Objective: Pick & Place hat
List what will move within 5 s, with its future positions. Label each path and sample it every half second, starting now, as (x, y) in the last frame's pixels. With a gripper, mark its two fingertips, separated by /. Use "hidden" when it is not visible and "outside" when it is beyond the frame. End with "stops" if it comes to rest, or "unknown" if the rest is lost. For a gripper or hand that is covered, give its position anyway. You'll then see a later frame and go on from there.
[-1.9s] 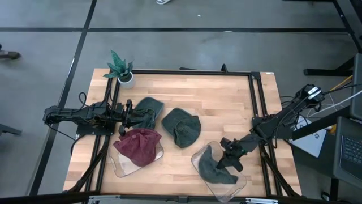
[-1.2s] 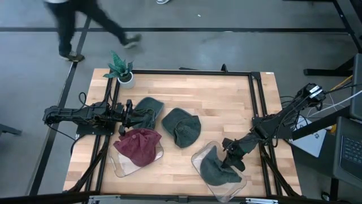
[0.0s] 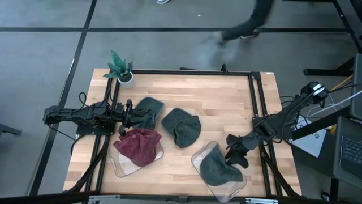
dark green cap: (182, 127) (182, 127) (182, 127) (182, 127) (182, 127) (182, 127) (182, 127) (180, 127) (173, 126) (166, 127) (166, 132)
maroon cap: (139, 146) (139, 146) (139, 146) (139, 146) (139, 146) (139, 146) (139, 146) (139, 146) (139, 146) (139, 146) (132, 151)
clear plastic container: (135, 154) (135, 154) (135, 154) (135, 154) (135, 154) (135, 154) (135, 154) (135, 154) (135, 154) (135, 154) (129, 159)
robot's right gripper: (226, 165)/(225, 159) (227, 148)/(227, 143) (219, 129)/(220, 123) (204, 136)/(203, 129) (195, 139)/(196, 134) (192, 139)/(194, 133) (190, 138)/(195, 130) (191, 139)/(196, 133) (189, 134)/(190, 133) (175, 135)/(176, 135) (170, 132)/(170, 132)

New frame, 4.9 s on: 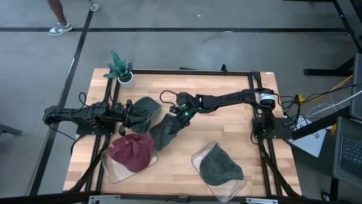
dark green cap: (165, 131) (170, 134) (172, 133) (172, 131) (171, 130) (172, 126) (170, 120) (166, 110) (162, 103) stops
robot's left gripper: (144, 116)/(143, 121) (144, 116)/(143, 121) (144, 116)/(143, 121) (144, 116)/(143, 121) (143, 112)/(142, 114) (139, 105)/(137, 106) (151, 107)/(150, 112) (164, 102)/(164, 108) (166, 100)/(166, 106) (165, 95)/(165, 101) (166, 100)/(166, 100)
robot's right gripper: (170, 134)/(170, 134) (176, 132)/(176, 132) (180, 128)/(180, 128) (178, 127)/(178, 127) (178, 127)/(178, 127) (180, 123)/(180, 123) (178, 119)/(178, 119) (173, 109)/(173, 109) (171, 96)/(171, 96) (169, 96)/(169, 97) (168, 98)/(168, 99)

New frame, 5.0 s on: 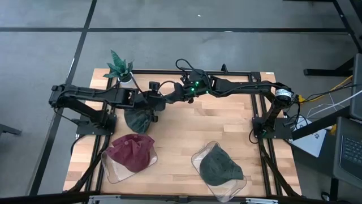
dark green cap: (161, 101) (166, 112) (164, 120) (163, 119) (165, 117) (168, 117) (174, 119) (185, 119) (194, 117) (201, 122) (208, 127)
robot's left gripper: (166, 100)/(166, 100) (156, 109)/(156, 109) (156, 114)/(156, 114) (159, 112)/(159, 112) (164, 110)/(164, 110) (164, 108)/(164, 108) (166, 107)/(165, 110) (165, 106)/(165, 112) (163, 109)/(162, 115) stops
robot's right gripper: (168, 98)/(168, 99) (168, 103)/(169, 103) (164, 102)/(165, 99) (166, 108)/(166, 102) (169, 110)/(169, 104) (169, 110)/(169, 109) (172, 113)/(172, 113) (181, 115)/(181, 115) (194, 108)/(194, 108) (202, 105)/(202, 105) (206, 116)/(206, 116)

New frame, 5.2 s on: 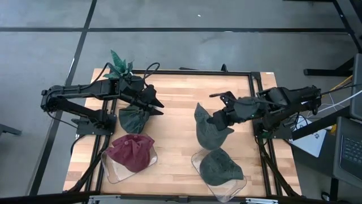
dark green cap: (211, 129) (215, 140) (217, 158) (218, 167) (217, 167) (216, 166) (216, 168) (216, 168) (217, 168) (219, 167) (220, 167)
robot's right gripper: (207, 120)/(207, 120) (209, 133)/(209, 133) (214, 154)/(214, 154) (217, 161)/(217, 161) (214, 163)/(214, 163) (212, 161)/(212, 161) (216, 168)/(216, 168) (219, 172)/(219, 172) (223, 173)/(223, 173) (235, 167)/(236, 167) (234, 165)/(239, 164)

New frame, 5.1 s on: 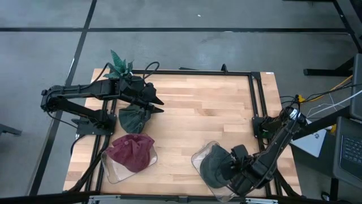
robot's left gripper: (164, 105)/(164, 111) (164, 105)/(164, 111) (164, 105)/(164, 111) (164, 105)/(164, 111) (164, 104)/(164, 110) (163, 102)/(164, 108) (163, 100)/(165, 106) (163, 100)/(165, 105) (162, 101)/(164, 105) (149, 107)/(152, 112) (147, 113)/(150, 118)
robot's right gripper: (232, 165)/(240, 163) (225, 155)/(236, 151) (217, 130)/(225, 122) (216, 122)/(218, 113) (232, 108)/(230, 100) (232, 109)/(229, 101) (229, 100)/(230, 92) (226, 100)/(230, 94) stops

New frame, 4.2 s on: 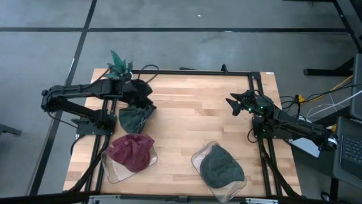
dark green cap: (136, 116) (136, 116) (136, 116) (136, 116) (147, 115) (166, 105) (181, 94) (189, 80) (190, 73) (192, 64) (191, 57)
robot's left gripper: (154, 103)/(157, 108) (150, 110)/(152, 115) (147, 115)/(150, 120) (146, 117)/(148, 120) (152, 115)/(152, 115) (165, 102)/(165, 102) (180, 92)/(180, 92) (183, 80)/(183, 81) (183, 76)/(183, 76) (183, 68)/(183, 69) (184, 63)/(184, 63)
robot's right gripper: (226, 99)/(230, 95) (226, 99)/(230, 95) (226, 99)/(230, 95) (226, 99)/(230, 95) (226, 99)/(230, 95) (226, 99)/(230, 95) (226, 99)/(230, 95) (227, 96)/(228, 99) (228, 91)/(227, 96) (241, 77)/(235, 78) (222, 71)/(217, 72)

